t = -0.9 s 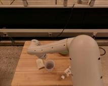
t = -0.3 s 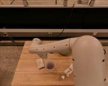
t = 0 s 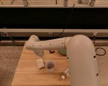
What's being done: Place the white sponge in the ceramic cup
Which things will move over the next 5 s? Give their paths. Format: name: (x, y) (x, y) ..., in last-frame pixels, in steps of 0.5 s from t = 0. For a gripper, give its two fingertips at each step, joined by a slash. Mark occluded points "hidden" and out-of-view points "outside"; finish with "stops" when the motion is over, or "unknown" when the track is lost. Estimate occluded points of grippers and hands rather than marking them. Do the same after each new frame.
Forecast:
white sponge: (40, 64) (40, 64) (40, 64) (40, 64) (41, 64) (39, 63) (36, 60) (37, 58) (43, 58) (47, 61) (49, 63)
robot's right gripper: (48, 60)/(40, 58) (47, 60)/(37, 59) (47, 62)/(36, 62) (46, 63)/(36, 63) (43, 64)/(39, 64) (40, 63)/(39, 63) (36, 61)/(35, 61) (37, 57)/(36, 57) (43, 56)/(42, 56) (48, 59)/(47, 58) (54, 62)/(46, 60)

